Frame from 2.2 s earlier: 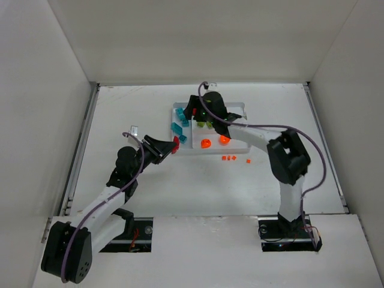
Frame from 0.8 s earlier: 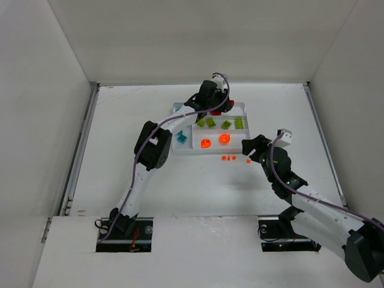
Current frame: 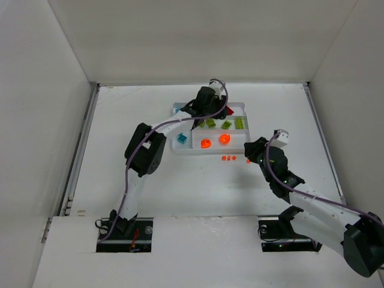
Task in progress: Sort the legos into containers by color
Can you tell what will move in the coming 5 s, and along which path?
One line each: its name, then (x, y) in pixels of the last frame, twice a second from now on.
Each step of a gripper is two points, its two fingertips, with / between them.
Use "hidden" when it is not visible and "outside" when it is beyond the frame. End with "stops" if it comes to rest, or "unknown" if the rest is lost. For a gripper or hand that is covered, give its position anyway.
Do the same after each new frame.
robot's left gripper: (222, 111)/(228, 113) (222, 157)/(227, 158) (218, 161)/(224, 162) (221, 157)/(227, 157) (222, 154)/(225, 155) (215, 157)/(218, 157) (201, 138)/(205, 138) (197, 138)/(201, 138) (196, 139)/(202, 139) (201, 137)/(207, 137) (204, 139)/(211, 139)
robot's right gripper: (245, 143)/(250, 144) (247, 144)/(250, 145) (247, 143)/(251, 145) (245, 144)/(249, 145) (244, 144)/(250, 146) (239, 147)/(244, 149) (232, 151)/(240, 153) (228, 154)/(234, 155) (227, 155)/(232, 156) (228, 156)/(230, 157) (229, 150)/(230, 150)

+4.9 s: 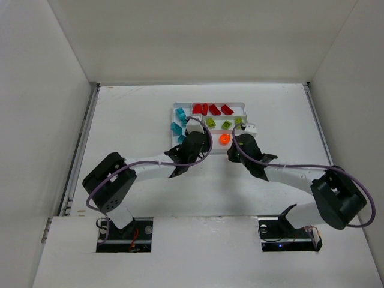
small orange lego: hidden (234, 158) hidden hidden hidden hidden hidden hidden (218, 134) stops
robot's left gripper: (204, 137)/(210, 137) (221, 155)/(229, 157) (229, 160)/(236, 162) (231, 159)/(237, 162) (232, 155)/(237, 158) (234, 156)/(237, 157) (231, 153)/(234, 154) (211, 133)/(217, 135) (199, 137)/(210, 138) (181, 142)/(192, 142) (182, 143)/(192, 142)
robot's right gripper: (229, 151)/(230, 152) (238, 136)/(239, 136) (241, 135)/(247, 137) (244, 138)/(251, 140) (244, 138)/(251, 140) (245, 137)/(251, 140) (247, 137)/(253, 139) (247, 137)/(253, 140) (251, 141)/(254, 142) (253, 157)/(259, 161) (248, 158)/(255, 162)

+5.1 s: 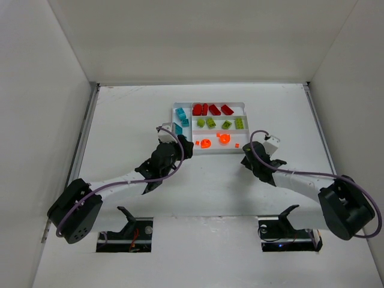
robot's left gripper: (182, 143)/(192, 142) (182, 141)/(192, 141) (208, 154)/(211, 155) (242, 161)/(247, 163) (246, 159)/(252, 161) (245, 159)/(251, 161) (247, 160)/(251, 161) (236, 164)/(239, 165) (218, 141)/(222, 142) (228, 158)/(232, 159) (192, 146)/(214, 149)
robot's right gripper: (246, 158)/(253, 162) (245, 155)/(249, 159) (266, 147)/(267, 148) (276, 138)/(280, 140) (274, 137)/(278, 140) (274, 135)/(278, 138) (273, 135)/(277, 138) (273, 135)/(277, 139) (269, 139)/(273, 143) (266, 143)/(270, 146) (265, 141)/(272, 146)

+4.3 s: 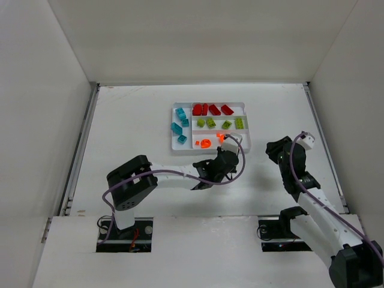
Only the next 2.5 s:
robot's left gripper: (233, 156)/(236, 157) (219, 157)/(229, 160) (159, 147)/(180, 142) (123, 167)/(139, 152) (128, 172)/(145, 158) (126, 171)/(143, 157)
robot's right gripper: (269, 143)/(272, 146) (266, 142)/(270, 146) (256, 140)/(271, 149) (263, 144)/(278, 154) (264, 148)/(280, 158) (264, 148)/(280, 159)

